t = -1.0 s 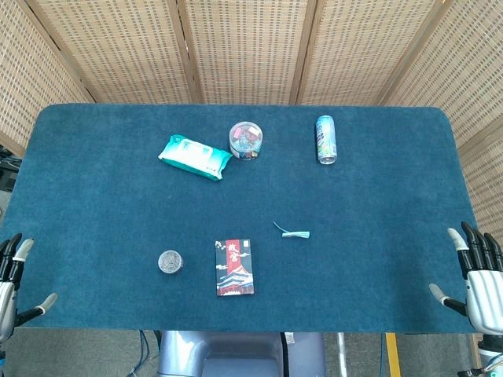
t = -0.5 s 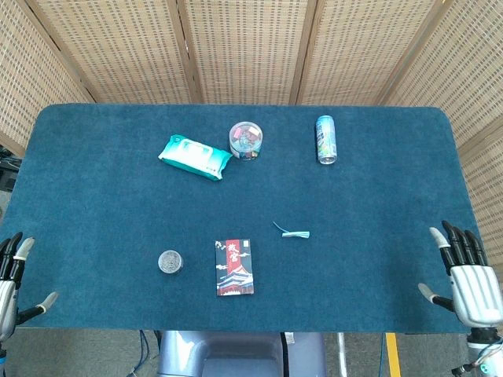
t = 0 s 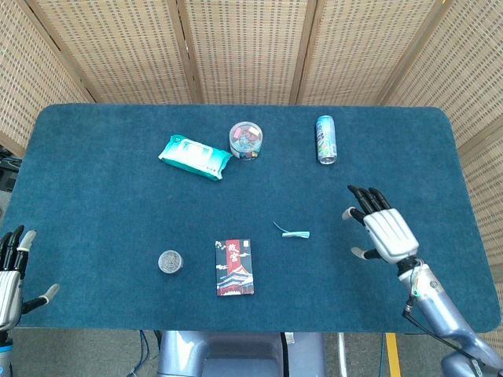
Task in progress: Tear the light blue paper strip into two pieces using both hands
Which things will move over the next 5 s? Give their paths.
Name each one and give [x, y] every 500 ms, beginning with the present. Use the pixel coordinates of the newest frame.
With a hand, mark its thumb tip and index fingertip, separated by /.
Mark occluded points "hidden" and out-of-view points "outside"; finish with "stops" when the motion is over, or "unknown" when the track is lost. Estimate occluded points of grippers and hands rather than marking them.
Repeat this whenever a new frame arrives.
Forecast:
light blue paper strip, thick piece: [296, 235] [296, 235] [296, 235] [296, 235] [296, 235] [296, 234] [289, 227] [276, 213] [265, 214] [264, 213] [267, 210]
light blue paper strip, thin curled piece: [283, 229] [283, 229] [283, 229] [283, 229] [283, 229] [281, 230] [273, 226] [259, 214] [249, 213] [248, 213] [252, 209]
left robot hand: [57, 287]/[34, 232] [57, 280]/[34, 227] [59, 280]/[36, 226] [60, 280]/[38, 227] [60, 280]/[38, 226] [61, 278]/[39, 224] [88, 258]/[77, 207] [151, 210]/[162, 170] [205, 211]/[214, 184] [230, 217]/[236, 196] [239, 215]/[242, 199]
right robot hand: [354, 250]/[344, 217] [312, 232]/[305, 214] [306, 238]/[299, 221] [302, 240]/[298, 227] [301, 238]/[299, 229] [300, 234]/[299, 230] [294, 227]/[292, 222] [281, 213]/[279, 208] [272, 213]/[270, 209] [270, 212]/[269, 207] [274, 210]/[273, 205]

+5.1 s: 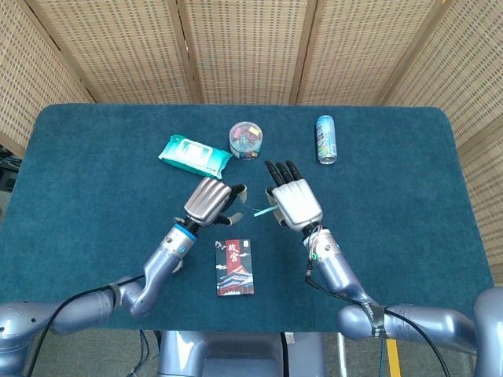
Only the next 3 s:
light blue paper strip, thick piece: [268, 210] [267, 212] [267, 213] [272, 210] [287, 207] [301, 209] [303, 211]
light blue paper strip, thin curled piece: [252, 208] [250, 211] [248, 210] [250, 208] [205, 197] [171, 215] [167, 220]
left robot hand: [240, 215]/[244, 200] [240, 211]/[242, 202] [240, 209]/[241, 205] [240, 209]/[241, 205] [195, 199]/[196, 194] [160, 208]/[172, 162] [94, 220]/[87, 163]
right robot hand: [275, 210]/[273, 205] [274, 212]/[272, 208] [273, 213]/[272, 208] [278, 210]/[277, 205] [293, 208]/[292, 203] [303, 222]/[291, 173] [353, 220]/[350, 167]

